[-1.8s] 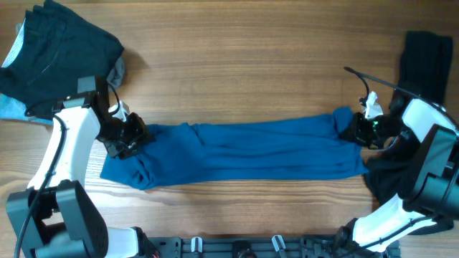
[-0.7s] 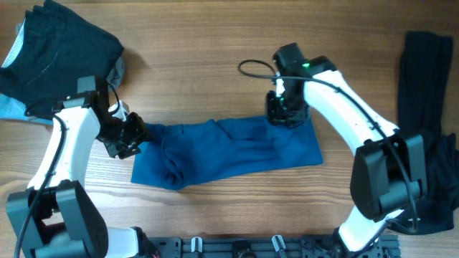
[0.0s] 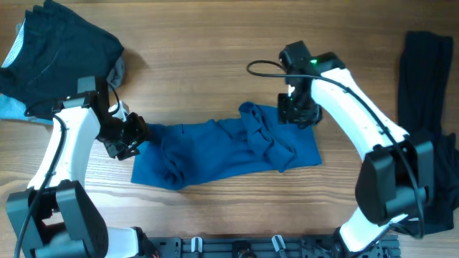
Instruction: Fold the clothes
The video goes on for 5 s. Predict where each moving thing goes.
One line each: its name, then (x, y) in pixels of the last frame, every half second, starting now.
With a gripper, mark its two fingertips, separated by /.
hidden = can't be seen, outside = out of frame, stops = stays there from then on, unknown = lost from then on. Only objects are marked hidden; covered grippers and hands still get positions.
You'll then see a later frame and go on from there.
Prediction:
blue shirt: (229, 146) (229, 147) (228, 148) (229, 148) (229, 148) (229, 148) (231, 148) (217, 147) (215, 147) (213, 146) (206, 144)
robot's left gripper: (141, 151)/(156, 140) (141, 152)/(156, 140) (139, 153)/(158, 139) (145, 154)/(165, 145) (154, 155)/(170, 149) (140, 145)/(164, 139) (164, 145)/(166, 144) (140, 145)/(148, 142) (138, 156)/(154, 149) (148, 161)/(148, 161) (112, 123)/(112, 123)
robot's right gripper: (283, 122)/(301, 122) (252, 141)/(268, 140) (226, 152)/(238, 149) (246, 123)/(264, 119) (246, 122)/(265, 119) (246, 123)/(265, 120) (247, 123)/(266, 120) (248, 123)/(267, 120) (248, 123)/(267, 120) (248, 123)/(267, 120) (279, 110)/(302, 110)

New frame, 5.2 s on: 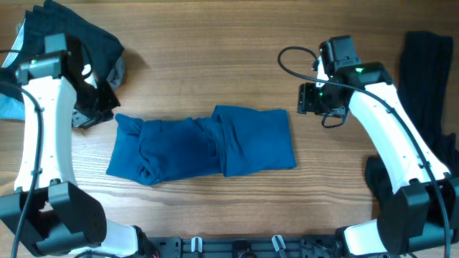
blue shirt: (204, 145) (205, 145) (206, 145) (206, 145) (207, 145) (208, 143) (206, 139) (229, 135) (237, 138) (240, 140) (242, 140)
robot's left gripper: (112, 117)/(112, 117) (122, 144)/(143, 138) (148, 153)/(149, 153) (119, 144)/(144, 137) (132, 147)/(142, 145) (134, 150)/(135, 150) (137, 124)/(137, 124) (232, 97)/(232, 97) (237, 131)/(237, 131) (244, 140)/(271, 146) (195, 93)/(215, 88)
robot's right gripper: (299, 106)/(322, 108) (301, 106)/(325, 109) (301, 107)/(325, 110) (302, 109)/(325, 111) (301, 109)/(325, 111) (301, 108)/(325, 110) (301, 109)/(326, 111) (301, 107)/(326, 109) (301, 107)/(326, 109) (301, 107)/(327, 109) (271, 116)/(289, 115)

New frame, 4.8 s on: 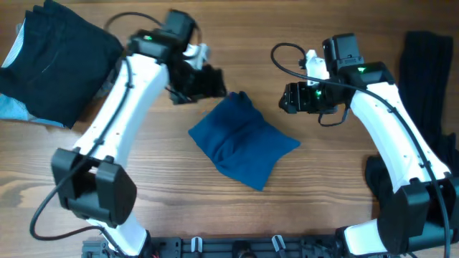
blue shirt: (242, 140) (242, 140) (239, 130) (238, 128) (237, 127) (236, 128) (233, 135) (231, 137) (231, 138) (225, 142) (243, 140)
robot's left gripper: (203, 101)/(230, 98) (213, 110)/(234, 110) (206, 114)/(225, 111) (192, 119)/(214, 112) (190, 119)/(214, 112) (189, 120)/(213, 113) (177, 136)/(203, 130) (165, 117)/(197, 108) (181, 109)/(205, 102) (178, 131)/(198, 128) (177, 146)/(199, 140)
robot's right gripper: (281, 104)/(304, 105) (273, 139)/(290, 138) (286, 126)/(287, 126) (297, 128)/(312, 130) (269, 154)/(285, 157) (271, 158)/(271, 158) (295, 149)/(299, 150) (291, 127)/(298, 128) (233, 141)/(239, 140) (239, 167)/(247, 168) (282, 127)/(290, 129)

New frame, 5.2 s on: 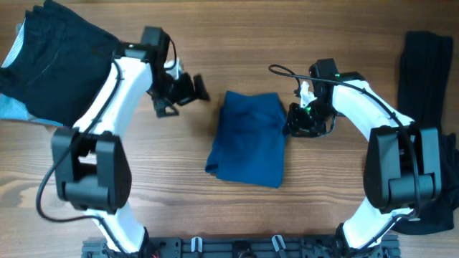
blue shirt: (250, 140) (250, 140) (239, 132) (101, 44) (57, 48) (44, 63) (44, 64) (46, 67) (47, 69) stops
robot's left gripper: (181, 113)/(211, 100) (206, 125)/(232, 115) (226, 121)/(227, 121) (84, 26)/(85, 25) (24, 40)/(26, 38) outside (41, 68)/(55, 40) (56, 121)/(67, 91) (58, 93)/(75, 66) (42, 83)/(68, 58) (41, 93)/(62, 67)
robot's right gripper: (284, 133)/(292, 135) (295, 113)/(308, 116) (301, 120)/(315, 123) (304, 120)/(318, 123) (304, 120)/(319, 123) stops

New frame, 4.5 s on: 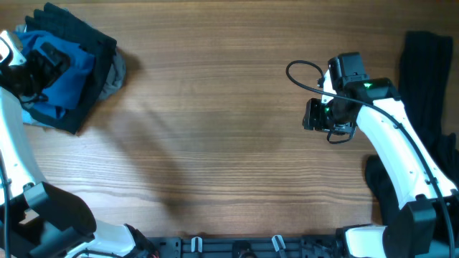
robot's left gripper: (42, 83)/(68, 58) (41, 93)/(62, 67) (28, 85)/(51, 58) (75, 72)/(107, 50) (124, 125)/(161, 113) (109, 135)/(147, 122) (103, 150)/(142, 138) stops
robot's right gripper: (304, 123)/(320, 125) (304, 123)/(320, 126) (304, 124)/(321, 127) (289, 101)/(318, 105) (290, 121)/(322, 126) (303, 115)/(338, 118) (320, 118)/(354, 129) (312, 122)/(346, 134) (335, 126)/(372, 130) (328, 129)/(365, 128) (324, 132)/(361, 131)

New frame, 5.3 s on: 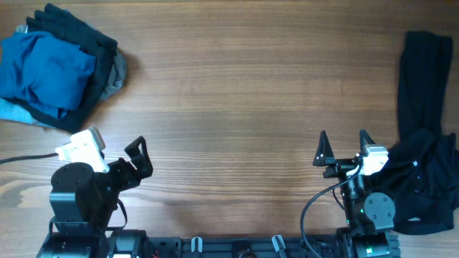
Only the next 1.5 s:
robot's left gripper: (104, 151)/(142, 139) (103, 151)/(142, 139) (110, 138)/(145, 131) (118, 138)/(155, 136)

